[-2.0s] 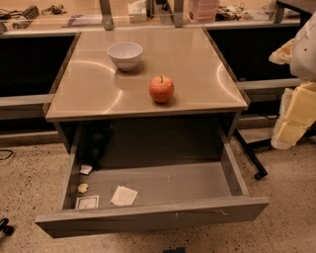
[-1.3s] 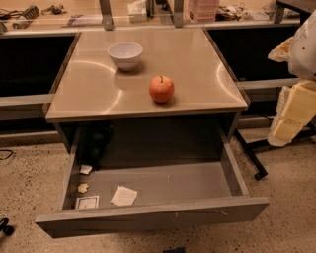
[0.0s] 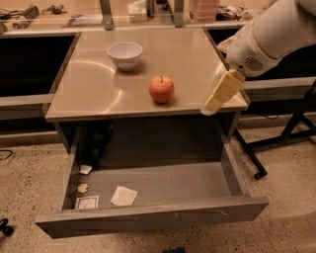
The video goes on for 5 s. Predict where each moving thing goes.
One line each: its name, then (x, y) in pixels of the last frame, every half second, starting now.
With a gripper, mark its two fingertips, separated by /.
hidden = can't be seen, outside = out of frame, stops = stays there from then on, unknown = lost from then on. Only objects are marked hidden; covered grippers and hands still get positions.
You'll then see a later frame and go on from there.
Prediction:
red apple: (161, 89) (161, 89) (161, 89) (161, 89) (161, 89) (161, 89) (161, 89) (161, 89) (162, 89) (164, 91) (171, 96)
robot gripper with yellow fingers: (205, 112)/(218, 47) (195, 111)/(212, 47) (189, 110)/(207, 48) (183, 108)/(200, 50) (173, 106)/(187, 53) (167, 108)/(180, 58) (161, 111)/(173, 63) (157, 110)/(166, 67) (155, 106)/(161, 73) (157, 106)/(161, 78) (164, 113)/(166, 83)

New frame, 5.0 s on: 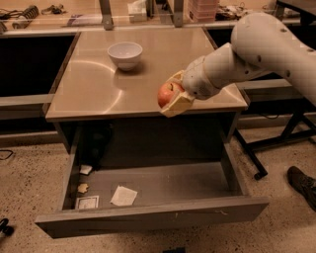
red apple: (171, 96) (181, 105) (183, 121) (181, 157) (178, 167) (175, 165) (166, 161) (161, 160) (159, 163) stops
robot gripper with yellow fingers: (164, 113)/(166, 83) (172, 122)/(175, 90) (174, 139)/(177, 105) (172, 175)/(173, 142) (170, 185)/(170, 153) (168, 183)/(167, 151) (161, 178)/(159, 148) (156, 176)/(155, 148) (153, 178)/(153, 150) stops

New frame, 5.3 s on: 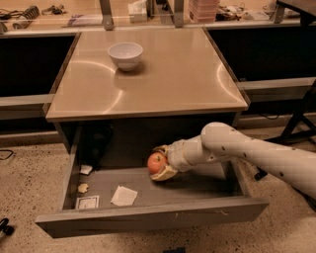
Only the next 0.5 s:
robot gripper with yellow fingers: (153, 178)/(153, 150) (159, 190)/(157, 142)

